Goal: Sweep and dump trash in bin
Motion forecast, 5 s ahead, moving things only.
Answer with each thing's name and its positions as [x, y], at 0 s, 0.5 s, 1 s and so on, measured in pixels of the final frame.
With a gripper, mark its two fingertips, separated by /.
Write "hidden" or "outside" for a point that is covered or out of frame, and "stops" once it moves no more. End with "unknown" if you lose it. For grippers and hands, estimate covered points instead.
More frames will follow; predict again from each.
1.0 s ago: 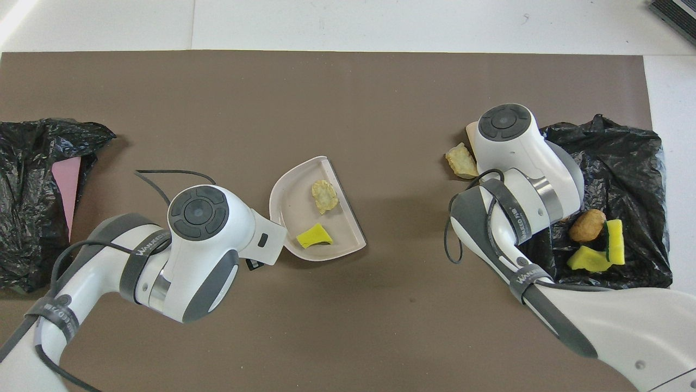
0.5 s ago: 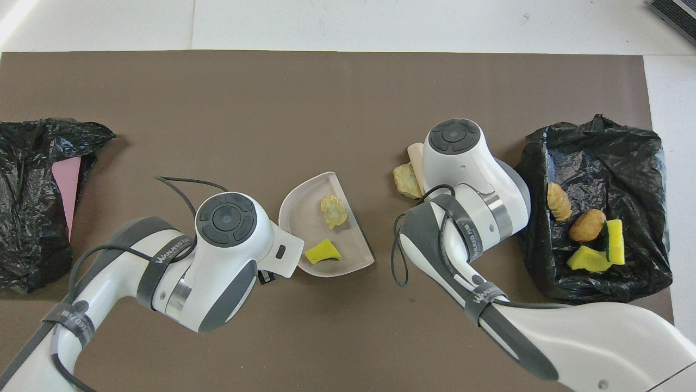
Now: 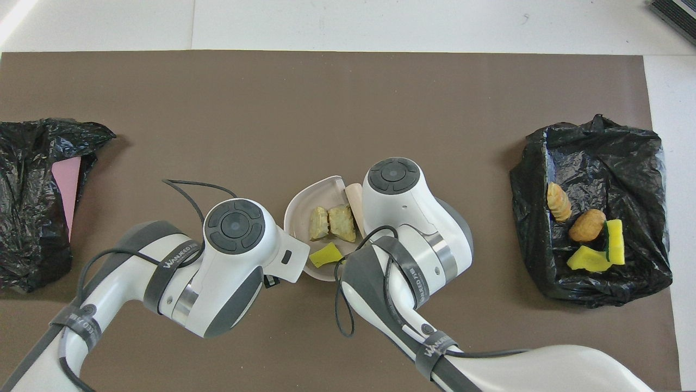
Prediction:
beige dustpan: [318, 232] [313, 221] [272, 199] [219, 176] [135, 174] [49, 189] [5, 206] [2, 202] hidden hidden [94, 161]
beige hand brush: [365, 229] [360, 241] [350, 262] [345, 308] [335, 331] [330, 342] stops
small pale food piece: [319, 223] [309, 219] [266, 196] [212, 173] [131, 170] [44, 180] hidden hidden [1, 200] [3, 201] hidden
bread chunk with orange crust: [341, 223] [332, 224] [291, 202] [239, 181] [158, 181] [65, 198] [6, 207] [13, 214] [24, 218] stops
yellow sponge scrap: [326, 256] [323, 250] [278, 228] [223, 208] [139, 209] [48, 228] hidden hidden hidden hidden hidden
robot's left gripper: [268, 261]/[263, 249] [265, 250]/[260, 238] [219, 224]/[215, 211] [150, 200]/[147, 186] [63, 192]/[61, 177] outside outside outside outside outside outside
robot's right gripper: [395, 272]/[384, 276] [391, 288]/[380, 293] [380, 315]/[367, 318] [354, 364]/[341, 365] outside outside [343, 389]/[321, 390] [356, 349]/[314, 344] [410, 274]/[364, 262] [512, 224]/[457, 212] [561, 201]/[501, 191]

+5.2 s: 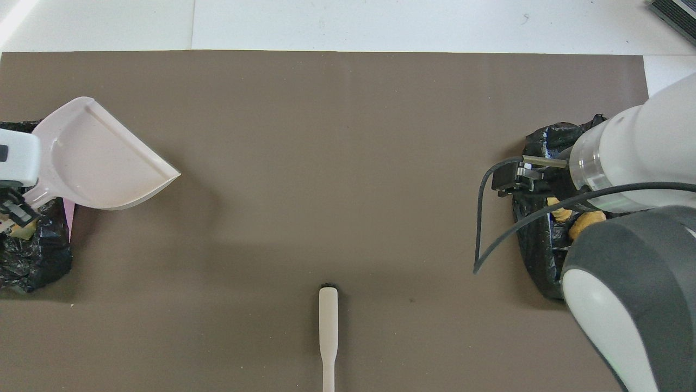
beige dustpan: [94, 161] [191, 161] [263, 172] [309, 175] [320, 180] stops
robot's left gripper: [27, 215]/[13, 203] [167, 215]/[150, 212] [262, 221]/[247, 220] [325, 218]/[311, 218] [327, 207]/[292, 211] [258, 165]/[216, 174] [176, 153]/[130, 155] [126, 155]/[73, 153] [105, 159]/[50, 158] [97, 172]/[39, 171] [86, 182]/[26, 180]
robot's right gripper: [564, 201]/[503, 189] [587, 201]/[525, 190] [618, 196]/[555, 188] [624, 198]/[562, 193] [631, 197]/[569, 193] stops

